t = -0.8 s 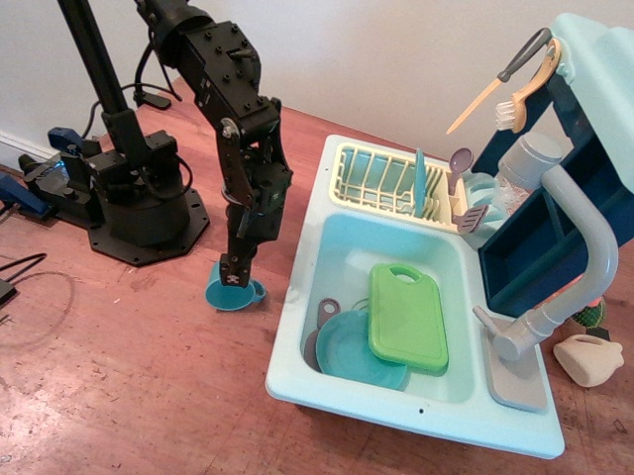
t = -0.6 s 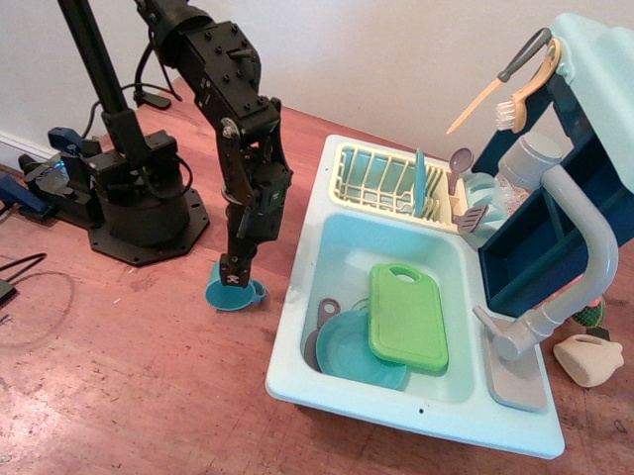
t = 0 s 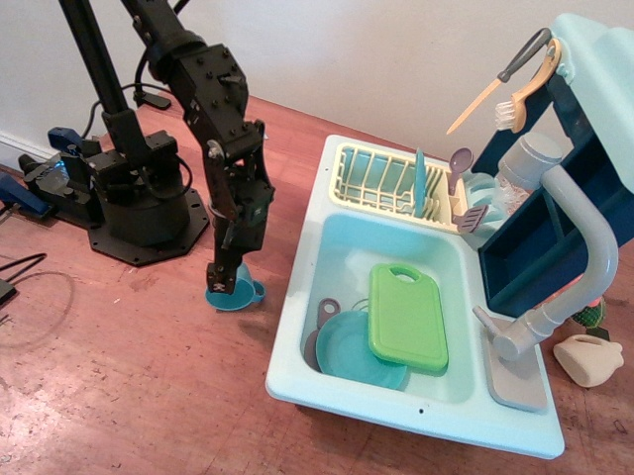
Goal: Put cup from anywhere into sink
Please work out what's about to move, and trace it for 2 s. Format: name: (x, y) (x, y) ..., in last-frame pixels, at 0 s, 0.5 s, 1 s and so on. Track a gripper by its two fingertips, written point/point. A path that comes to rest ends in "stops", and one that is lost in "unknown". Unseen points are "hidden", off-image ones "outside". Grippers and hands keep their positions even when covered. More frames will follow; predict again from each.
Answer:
blue plastic cup: (233, 287) (229, 303) (227, 308) (231, 297) (271, 248)
black robot gripper: (220, 294)/(227, 273) (220, 307)/(229, 285) (224, 311)/(232, 297) (232, 298)/(238, 289) (281, 247)/(286, 240)

